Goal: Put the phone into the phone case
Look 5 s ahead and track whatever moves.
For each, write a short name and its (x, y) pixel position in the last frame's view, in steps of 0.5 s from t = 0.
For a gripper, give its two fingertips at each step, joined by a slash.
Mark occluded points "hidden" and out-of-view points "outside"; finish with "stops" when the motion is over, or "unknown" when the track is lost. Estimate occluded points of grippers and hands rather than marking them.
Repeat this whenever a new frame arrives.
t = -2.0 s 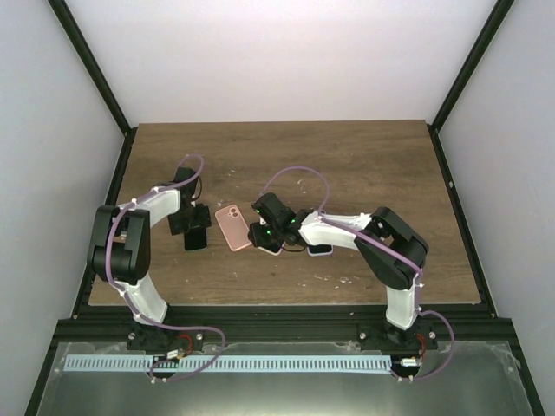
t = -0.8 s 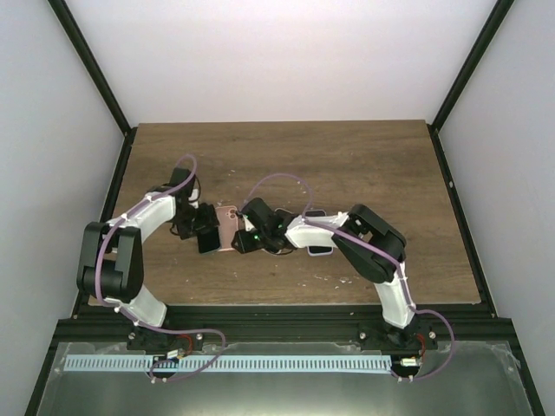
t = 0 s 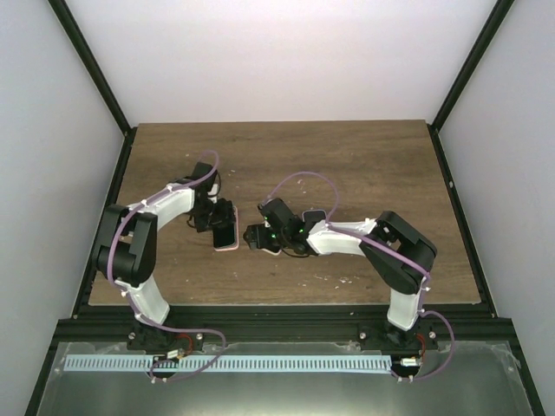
robot's left gripper: (214, 227)/(234, 220) (213, 226)/(235, 219) (213, 224)/(234, 218) (204, 222)/(220, 213) (212, 233)/(226, 226) (216, 236)/(229, 228) (220, 239)/(233, 232) (215, 233)/(227, 226) (217, 231)/(225, 227) (223, 227)/(227, 225) (219, 230)/(229, 225)
robot's right gripper: (245, 235)/(265, 233) (246, 234)/(267, 231) (248, 230)/(266, 228) (240, 229)/(249, 228) (238, 235)/(243, 234) (236, 238)/(238, 238) (238, 242)/(241, 242) (242, 233)/(250, 232) (240, 232)/(246, 232) stops

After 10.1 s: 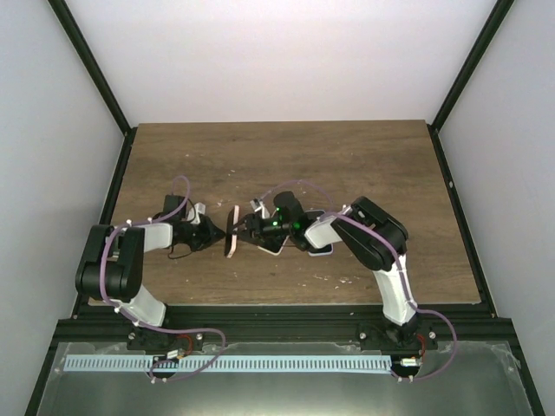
black smartphone: (231, 231) (238, 232) (243, 227) (243, 215) (241, 216) (240, 206) (238, 196) (238, 192) (238, 197) (237, 209) (238, 218)
pink phone case: (232, 231) (238, 233) (243, 228) (243, 216) (241, 217) (240, 207) (238, 197) (238, 193) (238, 197) (237, 210) (238, 219)
robot's left gripper: (223, 236)/(224, 235) (223, 239)/(225, 237) (218, 213)/(228, 205) (224, 208)/(226, 202) (225, 204)/(225, 204) (224, 206)/(226, 201) (229, 222)/(231, 217) (230, 220)/(231, 219) (230, 220)/(231, 219) (230, 227)/(231, 225) (231, 235)/(233, 233)
robot's right gripper: (230, 230)/(237, 236) (239, 241)/(242, 242) (246, 237)/(247, 237) (250, 227)/(250, 227) (247, 231)/(247, 231) (246, 228)/(246, 228) (240, 205)/(241, 205) (240, 205)/(241, 206) (245, 203)/(253, 211) (267, 207)/(280, 209) (279, 212)/(297, 211)

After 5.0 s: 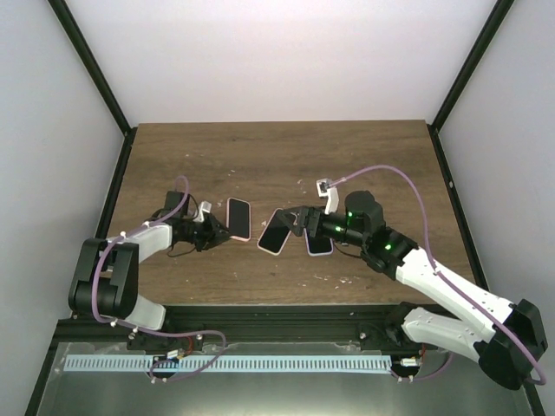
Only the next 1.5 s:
robot's left gripper: (231, 235)/(233, 233) (217, 238)/(229, 227) (194, 204)/(216, 194) (185, 190)/(205, 190)
robot's right gripper: (279, 212)/(298, 212) (289, 212)/(312, 214) (306, 204)/(330, 206) (314, 196)/(339, 198)

